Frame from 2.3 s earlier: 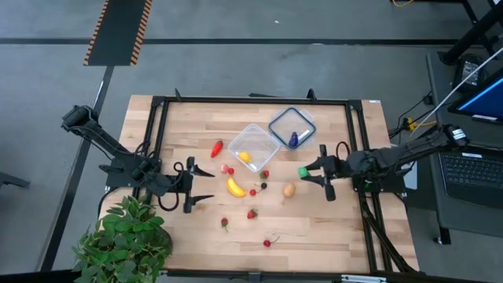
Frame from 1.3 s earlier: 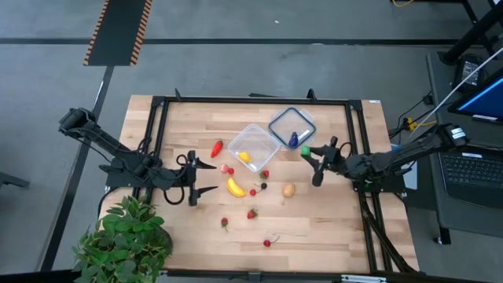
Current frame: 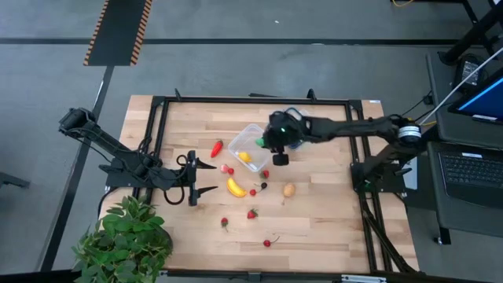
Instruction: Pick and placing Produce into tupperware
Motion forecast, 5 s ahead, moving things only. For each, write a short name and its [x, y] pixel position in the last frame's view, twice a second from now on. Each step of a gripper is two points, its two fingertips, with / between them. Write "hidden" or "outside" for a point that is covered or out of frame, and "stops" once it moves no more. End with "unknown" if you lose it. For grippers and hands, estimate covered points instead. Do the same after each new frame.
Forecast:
green toy cucumber: [261, 142] [256, 141] [252, 140] [248, 140] stops
robot's right gripper: [262, 146]/[261, 140] [255, 143]/[253, 137] [253, 144]/[251, 138] [251, 145]/[249, 140] [248, 147]/[246, 142] [249, 149]/[247, 143] [248, 150]/[246, 143] [246, 140]/[245, 137] [247, 144]/[247, 144] [255, 139]/[255, 139] [269, 142]/[269, 142]

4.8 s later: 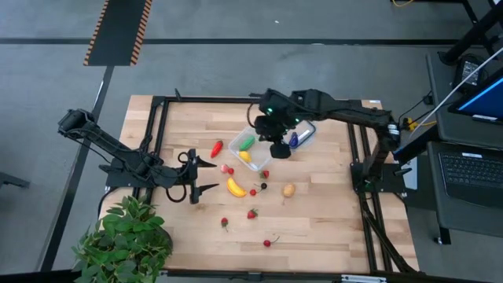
robot's left gripper: [217, 167]/[219, 184] [217, 166]/[219, 183] [222, 164]/[222, 181] [229, 160]/[230, 176] [239, 171]/[238, 186] [239, 181]/[235, 194] [237, 183]/[232, 195] [236, 181]/[231, 193] [236, 185]/[232, 196] [233, 189]/[231, 195] [237, 179]/[236, 186]
robot's right gripper: [261, 141]/[261, 141] [288, 146]/[288, 146] [299, 157]/[299, 157] [300, 167]/[300, 166] stops

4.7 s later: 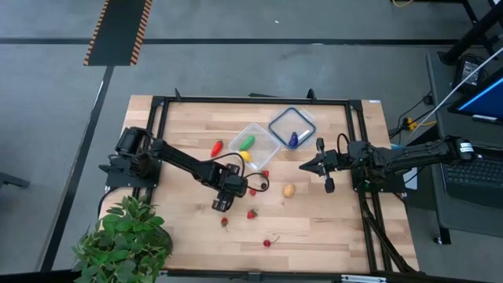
yellow toy banana: hidden hidden hidden [226, 164] [228, 166] [236, 162] [243, 153] [251, 144] [257, 137] [257, 136] [260, 140]
robot's left gripper: [234, 188]/[232, 194] [238, 173]/[236, 180] [229, 159]/[229, 166] [228, 164]/[228, 171] [230, 165]/[228, 172] [243, 163]/[241, 170] [262, 149]/[262, 155] [259, 141]/[260, 146] [254, 138]/[256, 143] [255, 136]/[257, 142] [258, 141]/[261, 146]

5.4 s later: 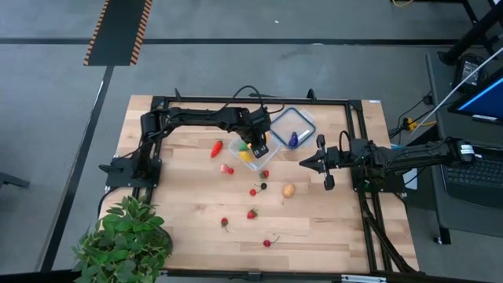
robot's left gripper: [259, 142]/[261, 146] [257, 145]/[260, 150] [251, 143]/[254, 147] [251, 144]/[256, 150] [252, 142]/[257, 149] [257, 128]/[261, 139] [268, 140]/[271, 153] [259, 154]/[262, 166] [239, 162]/[240, 175] [227, 167]/[228, 179] [226, 167]/[228, 180]
robot's right gripper: [299, 164]/[299, 163] [299, 164]/[299, 163] [299, 164]/[299, 163] [299, 164]/[299, 163] [299, 164]/[299, 163] [299, 166]/[299, 165] [301, 176]/[300, 175] [303, 184]/[303, 183] [301, 185]/[301, 184] [292, 186]/[290, 177] [282, 186]/[280, 170]

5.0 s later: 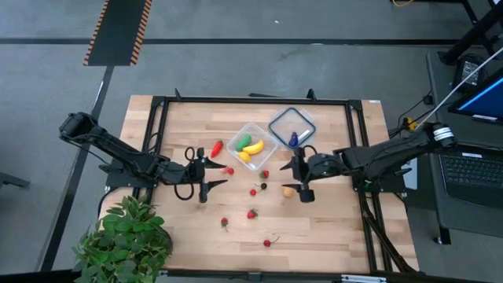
robot's right gripper: [282, 186]/[280, 170] [280, 184]/[277, 168] [290, 189]/[286, 174] [291, 195]/[283, 182] [295, 198]/[285, 187] [292, 198]/[284, 186] [293, 198]/[285, 186] stops

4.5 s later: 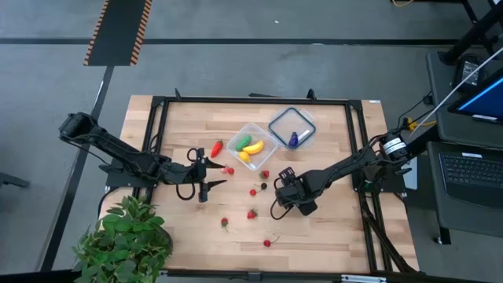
tan toy potato: hidden hidden hidden hidden [296, 171] [297, 173] [299, 178] [301, 182] [298, 181] [285, 171] [265, 153]
robot's right gripper: [294, 198]/[286, 186] [292, 197]/[287, 188] [289, 197]/[285, 187] [285, 187]/[283, 176] [293, 177]/[292, 165] [294, 178]/[293, 167] [296, 179]/[296, 168] [300, 191]/[297, 180] [295, 188]/[293, 178] [282, 177]/[283, 167] [259, 155]/[262, 145]

